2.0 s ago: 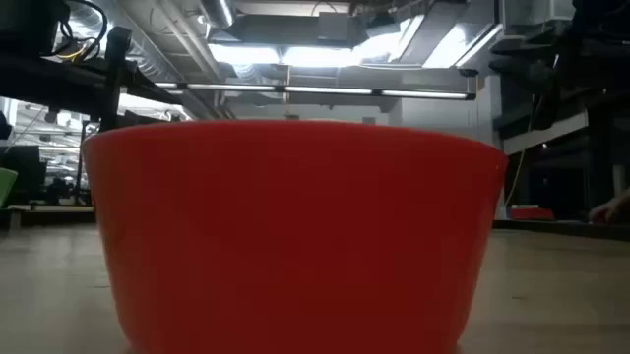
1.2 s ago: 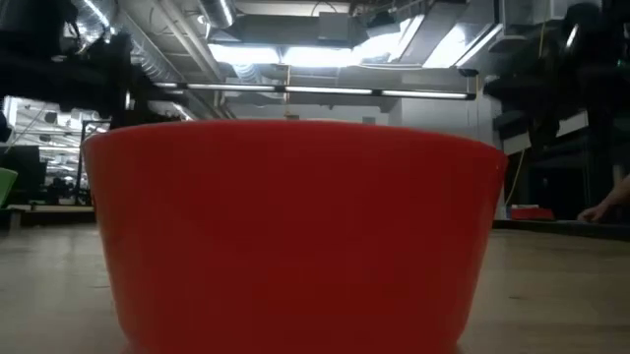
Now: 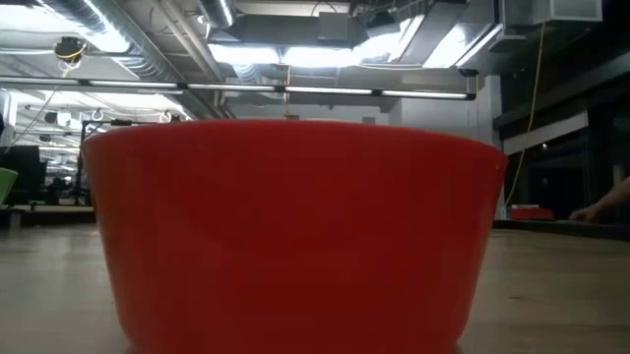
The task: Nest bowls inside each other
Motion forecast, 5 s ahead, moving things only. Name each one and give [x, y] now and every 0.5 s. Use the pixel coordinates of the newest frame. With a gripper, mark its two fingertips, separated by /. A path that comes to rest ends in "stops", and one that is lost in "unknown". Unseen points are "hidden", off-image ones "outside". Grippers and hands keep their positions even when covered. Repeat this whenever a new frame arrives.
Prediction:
translucent teal bowl: hidden hidden hidden hidden hidden hidden [401, 78] [360, 66] [344, 68] [328, 60] [252, 56]
left gripper: outside outside outside outside outside outside outside [310, 25]/[321, 16] [303, 46]/[317, 36] [289, 53]/[295, 48] [224, 51]/[229, 46]
right gripper: outside outside outside outside outside outside [415, 75]/[421, 69] [369, 70]/[374, 64] [352, 71]/[357, 65] [345, 54]/[350, 49] outside

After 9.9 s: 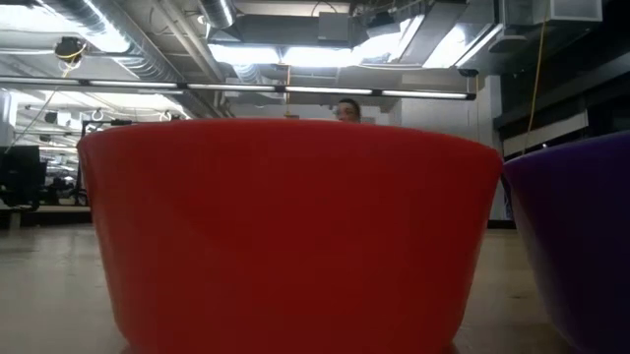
red bowl: [289, 236] [289, 236] [289, 236] [289, 236] [289, 236] [269, 235] [235, 234] [202, 232] [49, 131] hidden hidden
left gripper: outside outside outside [197, 148]/[231, 143] [225, 163]/[252, 157] [233, 172]/[253, 166] [219, 172]/[235, 168] [205, 172]/[217, 169] [71, 106]/[81, 104] outside outside

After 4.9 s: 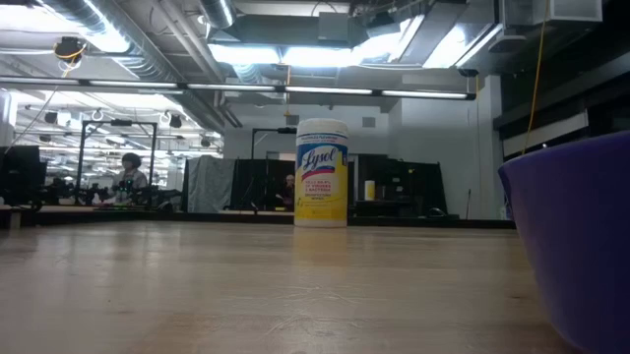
purple bowl: [591, 239] [591, 239] [591, 239] [591, 239] [591, 239] [563, 233] [529, 226] [308, 41] [294, 47] [290, 50] [285, 46]
right gripper: outside outside outside outside [561, 93]/[605, 98] [557, 123]/[588, 125] [552, 160]/[566, 159] [346, 45]/[351, 39] [313, 55]/[318, 50] [307, 59]/[312, 55] [303, 56]/[308, 51]

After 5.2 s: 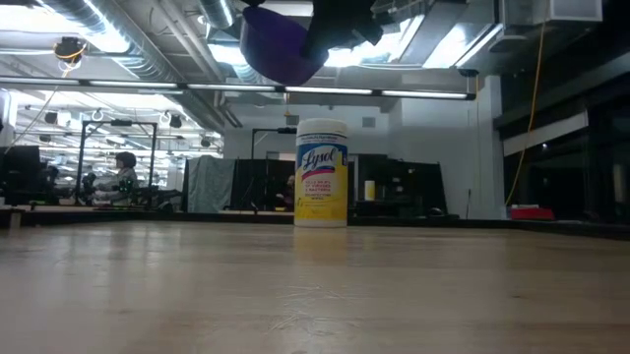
purple bowl: [283, 45] [285, 50] [285, 48] [285, 49] [276, 46] [268, 44] [211, 32] [59, 3] hidden hidden hidden
left gripper: [250, 8]/[262, 3] outside [246, 16]/[257, 9] [249, 10]/[261, 3] [243, 12]/[253, 7] [237, 14]/[245, 10] [186, 12]/[192, 9] outside outside outside outside

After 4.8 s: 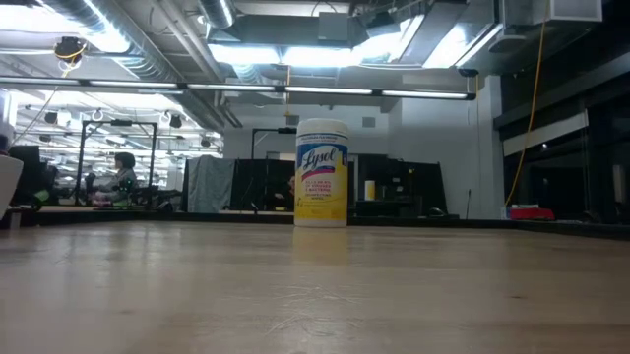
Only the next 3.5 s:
left gripper: outside outside [123, 34]/[116, 40] [122, 67]/[119, 74] [133, 93]/[130, 99] [149, 98]/[144, 102] [157, 79]/[151, 85] [175, 8]/[165, 12]
right gripper: outside outside [541, 24]/[547, 29] [547, 61]/[553, 67] [551, 90]/[556, 96] [552, 95]/[557, 100] [555, 86]/[560, 92] [561, 47]/[567, 53]

